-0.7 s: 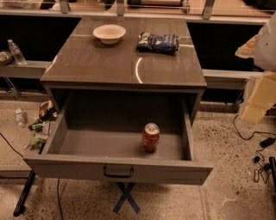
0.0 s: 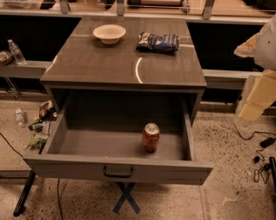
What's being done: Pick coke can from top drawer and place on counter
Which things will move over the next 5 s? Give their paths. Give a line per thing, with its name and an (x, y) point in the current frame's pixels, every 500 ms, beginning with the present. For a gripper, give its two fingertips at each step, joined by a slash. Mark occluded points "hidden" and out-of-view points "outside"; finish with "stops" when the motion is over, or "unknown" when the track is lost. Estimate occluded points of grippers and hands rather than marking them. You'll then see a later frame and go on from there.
red coke can: (151, 137) (151, 137) (151, 137) (151, 137) (151, 137) (151, 137) (151, 137) (151, 137) (151, 137) (150, 132) (151, 127)
robot gripper: (240, 123)/(235, 52) (196, 129)/(198, 69) (151, 135)/(162, 85) (154, 136)/(167, 90) (157, 137)/(171, 96) (157, 139)/(172, 102) (156, 147)/(170, 110) (151, 149)/(165, 114) (144, 147)/(156, 117) (142, 140)/(151, 120) (143, 134)/(153, 116)

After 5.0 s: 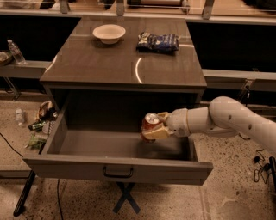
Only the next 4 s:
red coke can: (151, 127) (157, 106) (157, 80) (142, 66) (129, 59) (117, 55) (113, 54) stops
robot gripper: (143, 134)/(153, 116) (149, 113)/(159, 92) (148, 88)/(160, 66) (134, 73)/(144, 53) (122, 65)/(131, 46) (110, 60)/(120, 43) (110, 59)/(120, 40) (115, 61)/(127, 37) (120, 62)/(135, 34)

